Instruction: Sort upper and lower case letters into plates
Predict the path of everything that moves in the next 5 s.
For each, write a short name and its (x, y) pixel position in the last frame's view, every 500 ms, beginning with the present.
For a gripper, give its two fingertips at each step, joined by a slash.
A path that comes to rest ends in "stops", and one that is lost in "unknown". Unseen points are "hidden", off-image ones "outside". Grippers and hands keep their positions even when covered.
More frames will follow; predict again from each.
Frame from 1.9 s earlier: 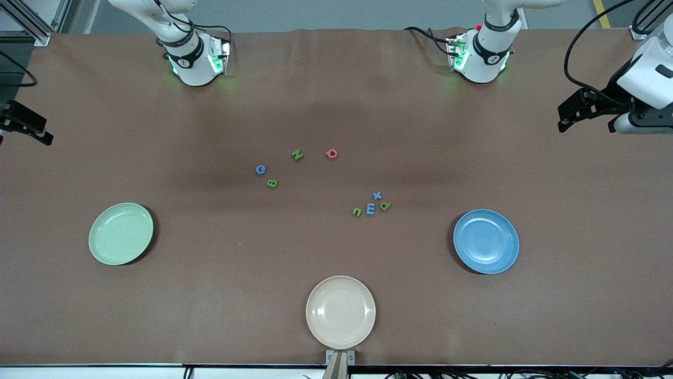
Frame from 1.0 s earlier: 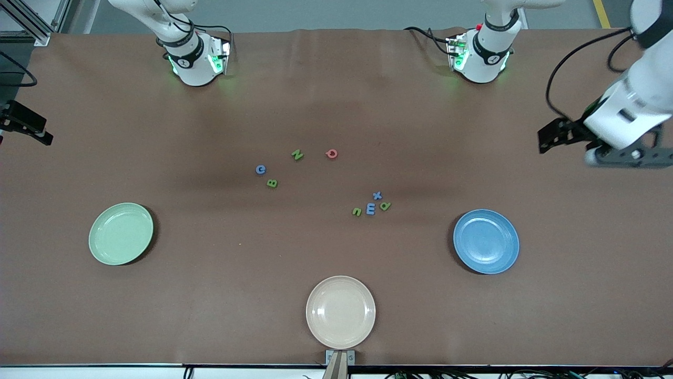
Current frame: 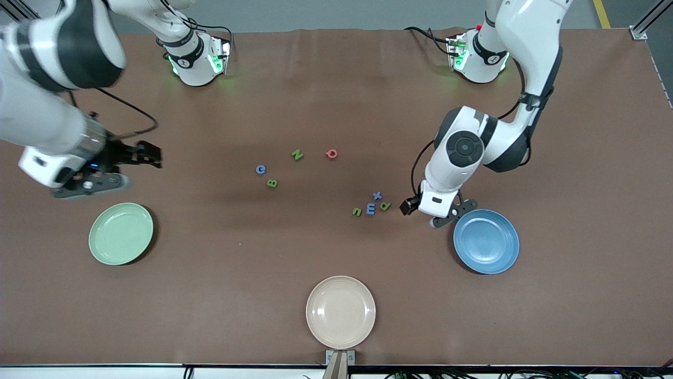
green letter p: (385, 205) hidden hidden hidden hidden hidden hidden hidden hidden hidden (484, 237)
robot's left gripper: (409, 212)/(434, 199) (389, 208)/(409, 192) (382, 217)/(398, 202) (380, 215)/(393, 202) (377, 212)/(388, 201) (380, 210)/(385, 204) (387, 218)/(392, 212) (421, 229)/(426, 223) (468, 235)/(474, 230) (468, 237)/(485, 224) (408, 216)/(427, 197)
robot's right gripper: (119, 171)/(157, 164) (203, 174)/(234, 173) (240, 180)/(268, 184) (251, 182)/(277, 188) (260, 180)/(281, 184) (262, 182)/(281, 186) (267, 184)/(280, 187) (268, 184)/(278, 186) (246, 179)/(257, 180) (151, 198)/(162, 196) (132, 206)/(142, 203)

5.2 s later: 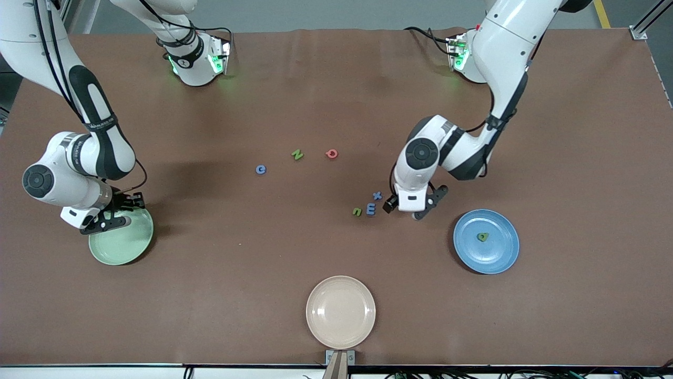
blue letter x: (377, 195) (377, 195) hidden hidden hidden hidden hidden (478, 245) stops
robot's left gripper: (391, 208)/(409, 189) (365, 194)/(382, 182) (367, 195)/(382, 186) (371, 200)/(382, 193) (373, 201)/(379, 197) (408, 220)/(415, 216) (476, 237)/(483, 233) (459, 241)/(480, 228) (403, 226)/(424, 209) (374, 222)/(390, 202) (367, 220)/(381, 201)
robot's right gripper: (132, 209)/(142, 206) (129, 213)/(138, 211) (120, 216)/(141, 210) (140, 199)/(170, 194) (208, 177)/(237, 176) (243, 166)/(270, 167) (243, 168)/(269, 170) (247, 169)/(270, 170) (253, 169)/(271, 169) (256, 169)/(266, 169) (252, 165)/(262, 166)

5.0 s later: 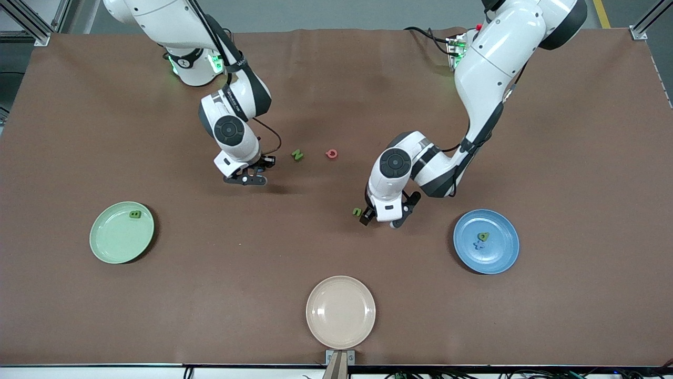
blue letter G: (260, 169) hidden hidden hidden hidden (145, 222) stops
robot's left gripper: (367, 220)/(381, 200) (364, 221)/(377, 205) (366, 220)/(373, 211) (417, 240)/(425, 231) (468, 244)/(478, 237) (447, 244)/(468, 225) (380, 223)/(397, 202) (352, 224)/(363, 203) (352, 222)/(359, 209) (364, 236)/(368, 229) (429, 259)/(435, 252)
robot's right gripper: (254, 166)/(263, 167) (193, 173)/(204, 172) (136, 202)/(146, 199) (135, 219)/(145, 215) (138, 223)/(148, 219) (130, 216)/(155, 208) (170, 163)/(200, 165) (240, 120)/(265, 135) (275, 122)/(293, 139) (282, 135)/(299, 151) (287, 141)/(303, 158)

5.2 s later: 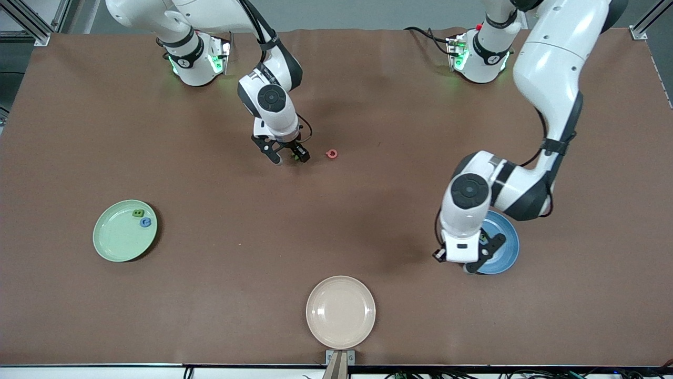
green letter N: (298, 155) (298, 155) hidden hidden hidden hidden hidden (119, 215) hidden hidden hidden
robot's left gripper: (448, 257)/(454, 251) (480, 246)/(487, 242) (470, 253)/(494, 239) (485, 240)/(520, 229) (525, 218)/(565, 211) (545, 201)/(588, 197) (566, 157)/(613, 153) (564, 144)/(610, 140) stops
robot's right gripper: (288, 144)/(303, 159) (292, 147)/(303, 158) (296, 150)/(303, 157) (295, 151)/(301, 157) (239, 153)/(248, 159) (145, 180)/(155, 182) (122, 204)/(131, 204) (115, 211)/(125, 210) (118, 213)/(128, 211) (114, 208)/(142, 205) (198, 147)/(229, 151)

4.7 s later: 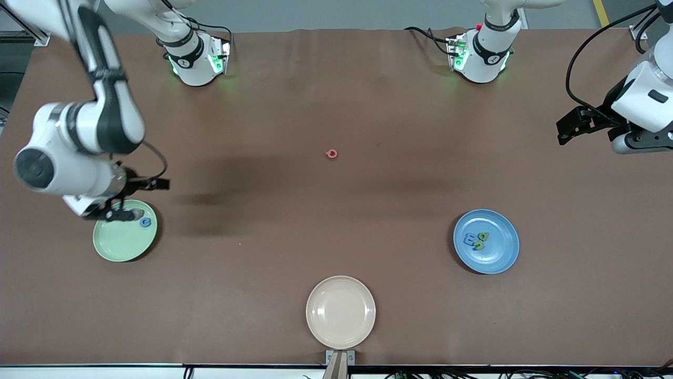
robot's right gripper: (138, 185)/(169, 185) (257, 123)/(287, 127) (290, 122)/(317, 126) (307, 129)/(332, 133) (314, 141)/(339, 146) (318, 147)/(342, 152) (321, 151)/(343, 156) (325, 152)/(341, 156) (329, 153)/(340, 155) (316, 150)/(328, 153) (233, 164)/(248, 165)

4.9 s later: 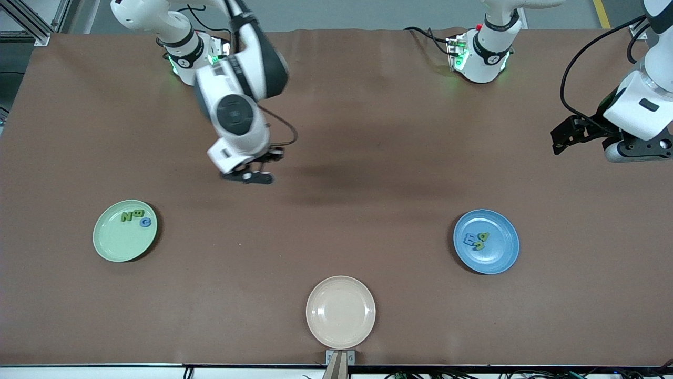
robot's left gripper: (557, 151)/(602, 148) (558, 151)/(604, 148) (557, 151)/(603, 148) (556, 151)/(601, 148) (557, 149)/(602, 149) (558, 149)/(604, 148) (559, 149)/(604, 148) (562, 148)/(609, 147) (561, 144)/(607, 143) (563, 138)/(608, 136) (567, 139)/(612, 137)
robot's right gripper: (255, 157)/(269, 159) (176, 188)/(190, 186) (134, 201)/(147, 196) (138, 214)/(149, 209) (131, 225)/(142, 219) (124, 232)/(136, 226) (122, 236)/(135, 231) (115, 240)/(139, 229) (120, 237)/(145, 225) (126, 231)/(152, 223) (125, 208)/(155, 204)

